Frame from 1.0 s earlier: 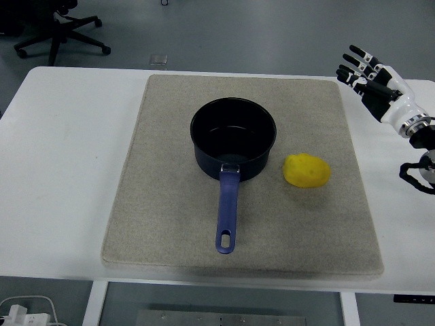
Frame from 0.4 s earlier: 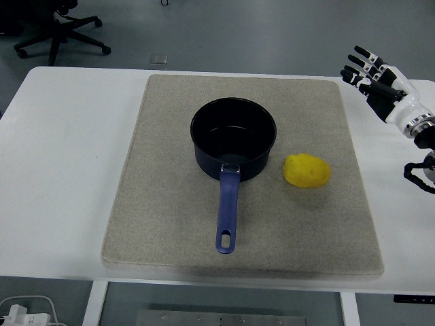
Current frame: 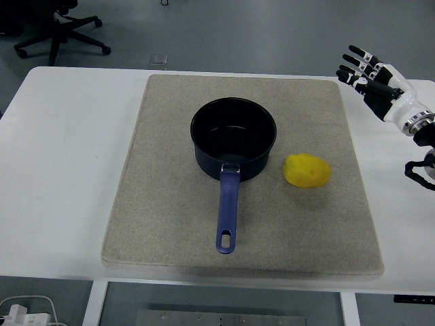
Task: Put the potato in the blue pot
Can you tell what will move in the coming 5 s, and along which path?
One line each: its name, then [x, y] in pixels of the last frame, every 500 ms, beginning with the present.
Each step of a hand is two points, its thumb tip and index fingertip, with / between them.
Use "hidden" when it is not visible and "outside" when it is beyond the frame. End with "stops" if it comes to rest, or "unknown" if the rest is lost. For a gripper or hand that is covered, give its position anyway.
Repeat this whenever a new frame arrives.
five-fingered robot hand: [336, 73]/[349, 47] [340, 82]/[351, 52] [345, 84]/[357, 54] [346, 109]/[348, 65] [340, 154]/[326, 104] [329, 185]/[307, 137] [310, 190]/[287, 144] [306, 192]/[283, 147] [308, 196]/[286, 157] [309, 193]/[289, 160] [310, 188]/[290, 153]

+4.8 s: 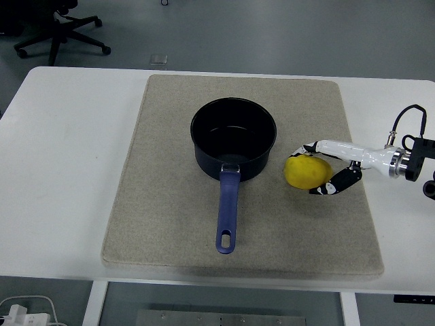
yellow potato: [308, 172] [310, 162] [321, 137] [324, 80] [263, 85] [219, 98] [230, 111] [232, 110] [234, 132] [235, 151] [235, 156]
five-fingered robot hand: [309, 192]/[289, 158] [311, 182]/[292, 148] [320, 158]/[305, 120] [321, 104]/[309, 60] [261, 109]/[245, 66] [223, 119]/[203, 80] [233, 131]/[216, 95] [234, 130]/[217, 93] [237, 130]/[216, 85] [256, 95]/[245, 43] [313, 57]/[324, 16]

